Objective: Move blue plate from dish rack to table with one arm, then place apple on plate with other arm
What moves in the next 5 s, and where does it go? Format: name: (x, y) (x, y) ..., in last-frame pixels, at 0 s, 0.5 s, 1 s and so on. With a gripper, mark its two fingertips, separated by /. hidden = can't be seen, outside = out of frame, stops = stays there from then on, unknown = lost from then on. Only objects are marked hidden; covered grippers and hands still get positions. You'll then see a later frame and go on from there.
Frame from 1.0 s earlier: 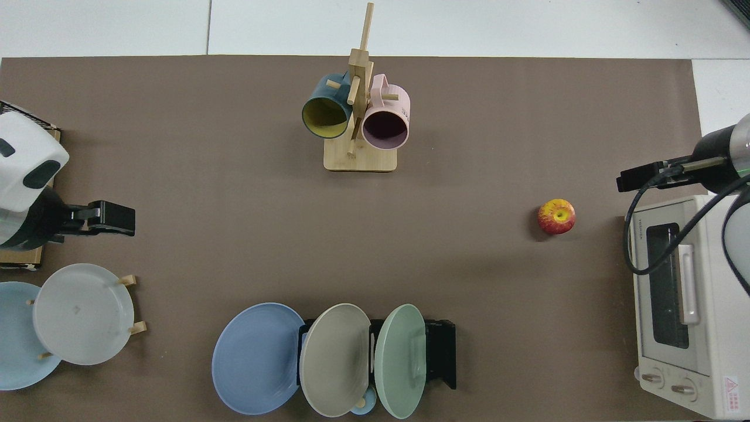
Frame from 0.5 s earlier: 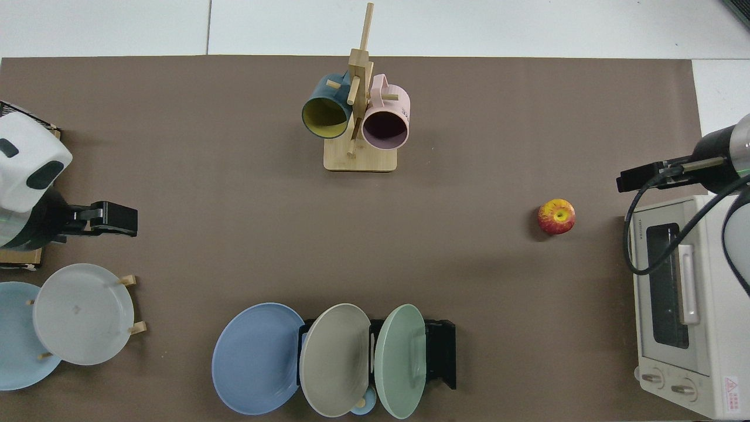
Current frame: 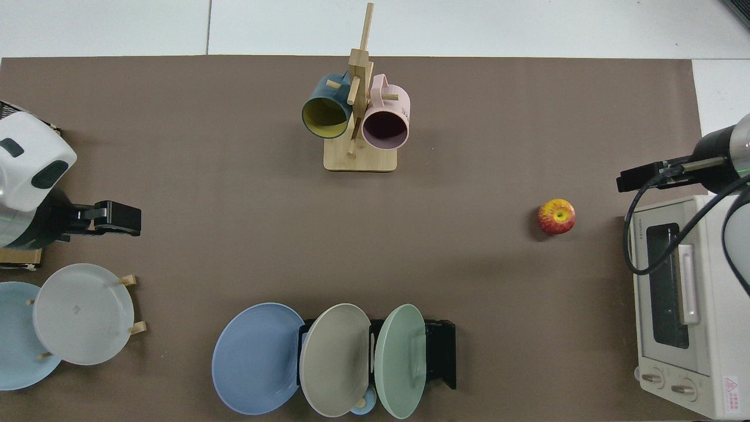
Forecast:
blue plate: (259, 359) (259, 359) (259, 359) (259, 359) (259, 359) (259, 359) (264, 356) (231, 313) (292, 233) (332, 227) (354, 234)
red-yellow apple: (557, 217) (557, 217) (557, 217) (557, 217) (557, 217) (557, 217) hidden (564, 207) (591, 200) (604, 198) (607, 199)
robot's left gripper: (135, 229)/(69, 235) (176, 254)/(112, 257) (242, 336)/(183, 337) (239, 347)/(185, 351) (232, 348)/(195, 350) (217, 349)/(211, 349) (223, 364)/(219, 364) (187, 329)/(183, 329) (238, 243)/(235, 244) (308, 243)/(306, 245) (326, 260)/(323, 262)
robot's right gripper: (681, 178)/(623, 185) (681, 178)/(623, 185) (680, 178)/(623, 185) (630, 186)/(580, 194) (587, 197)/(545, 204) (576, 208)/(536, 213) (567, 214)/(536, 219) (573, 205)/(543, 209) (604, 194)/(569, 199) (621, 193)/(584, 198) (612, 194)/(575, 199)

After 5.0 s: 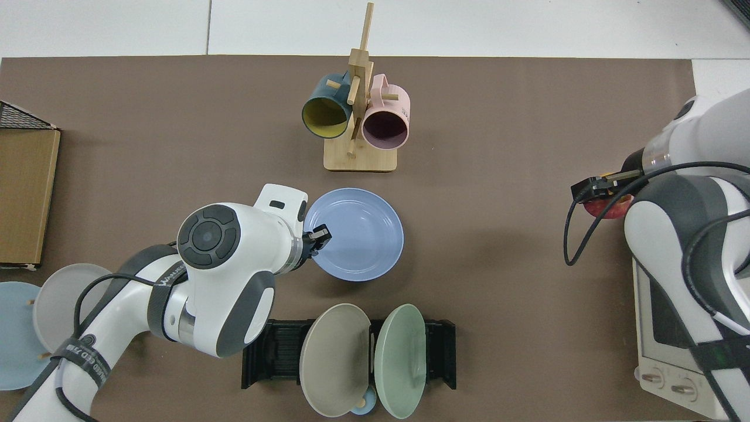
blue plate: (354, 234) (363, 247) stops
red-yellow apple: (607, 199) (594, 200) (553, 212) (449, 238) (398, 251) hidden hidden hidden (366, 259) stops
robot's left gripper: (326, 261)/(323, 262) (330, 259)/(307, 269) (267, 232)/(217, 251) (169, 234)/(107, 248) (130, 235)/(65, 245) (140, 223)/(77, 233) stops
robot's right gripper: (612, 194)/(575, 199) (603, 196)/(567, 201) (570, 206)/(532, 209) (463, 234)/(425, 236) (390, 256)/(356, 254) (383, 260)/(352, 257) (386, 257)/(343, 253) (452, 205)/(403, 208) (572, 160)/(523, 171) (625, 158)/(577, 165) (676, 175)/(622, 180)

